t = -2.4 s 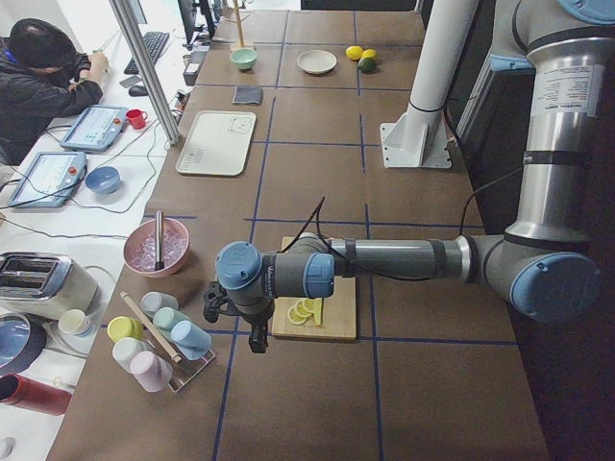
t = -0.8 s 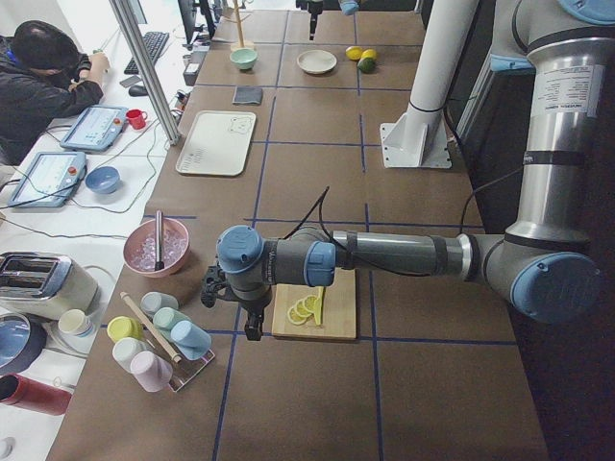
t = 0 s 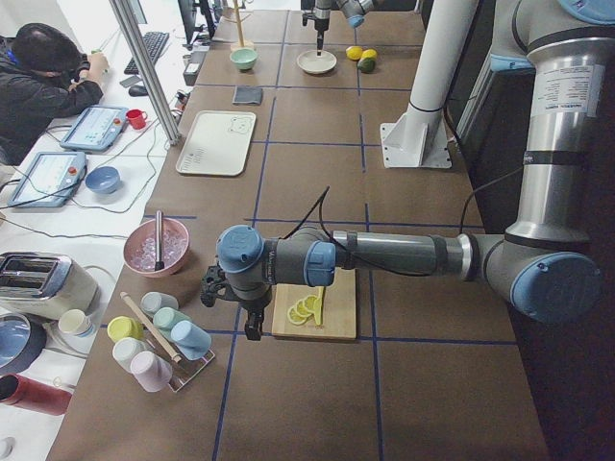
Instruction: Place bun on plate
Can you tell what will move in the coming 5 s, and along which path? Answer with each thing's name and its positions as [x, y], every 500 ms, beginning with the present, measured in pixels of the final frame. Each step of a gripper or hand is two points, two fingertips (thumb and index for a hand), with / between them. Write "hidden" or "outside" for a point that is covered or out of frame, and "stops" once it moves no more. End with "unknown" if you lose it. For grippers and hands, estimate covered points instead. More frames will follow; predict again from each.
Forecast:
cream round plate: [316, 61] [317, 61] [314, 64] [303, 73] [296, 87] [299, 111] [302, 135] [303, 140] stops
robot's left gripper: [260, 333]/[265, 299] [259, 333]/[265, 299] [259, 332]/[265, 298] [259, 332]/[265, 297] [259, 332]/[265, 298] [260, 333]/[265, 298] [260, 333]/[265, 298] [257, 327]/[263, 293] [267, 269]/[270, 240] [290, 234]/[290, 210] [297, 245]/[298, 222]
robot's right gripper: [319, 56]/[320, 49] [319, 55]/[319, 54] [318, 51]/[318, 51] [303, 53]/[303, 53] [299, 86]/[299, 86] [307, 121]/[307, 120] [308, 126]/[309, 126] [305, 124]/[308, 120] [297, 106]/[302, 100] [292, 83]/[293, 74] [290, 54]/[289, 46]

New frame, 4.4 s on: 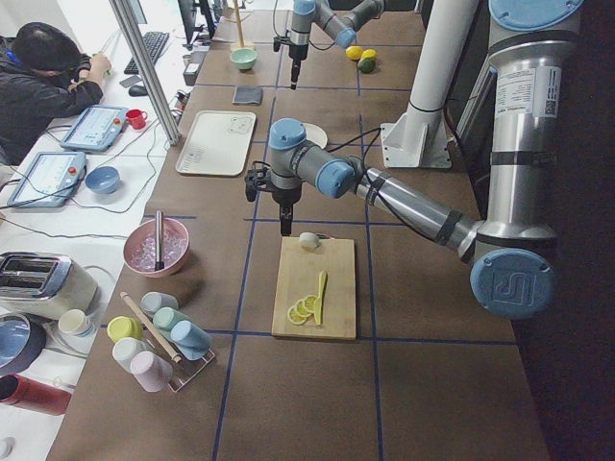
white bun: [308, 240] [308, 240] [308, 240] [308, 240] [308, 240] [308, 240] [311, 228] [314, 215] [314, 188] [311, 151] [308, 140]
person's hand: [106, 70]/[110, 65] [106, 69]/[110, 65] [106, 69]/[110, 64] [105, 68]/[109, 63] [105, 68]/[109, 63] [104, 68]/[108, 63] [105, 66]/[108, 61] [105, 64]/[109, 57] [106, 62]/[110, 55] stops
robot's left gripper: [285, 236]/[286, 212] [296, 240]/[297, 217] [303, 251]/[303, 229] [310, 253]/[310, 230] [311, 252]/[311, 233] [311, 249]/[311, 237] [310, 247]/[310, 239] [317, 233]/[317, 228] [314, 188]/[314, 183] [316, 148]/[315, 145] [312, 137]/[311, 134]
robot's right gripper: [294, 91]/[296, 82] [290, 62]/[289, 54] [292, 40]/[290, 33] [295, 33]/[293, 25] [295, 32]/[293, 25] [295, 32]/[293, 24] [295, 31]/[293, 24] [296, 27]/[294, 20] [303, 18]/[300, 11] [315, 11]/[312, 4] [317, 11]/[314, 5]

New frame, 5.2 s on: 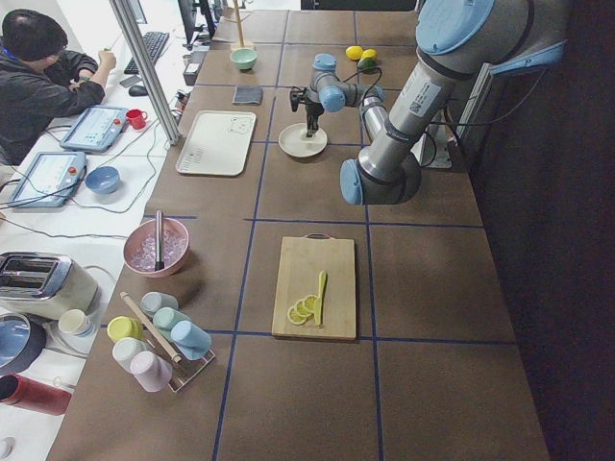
robot's left gripper: [309, 138]/[309, 135] [307, 140]/[306, 136] [308, 144]/[306, 132] [307, 140]/[306, 125] [303, 149]/[305, 133] [283, 179]/[289, 161] [264, 234]/[275, 211] [264, 306]/[277, 274] [278, 339]/[287, 304] [279, 358]/[287, 322] [277, 359]/[284, 323]

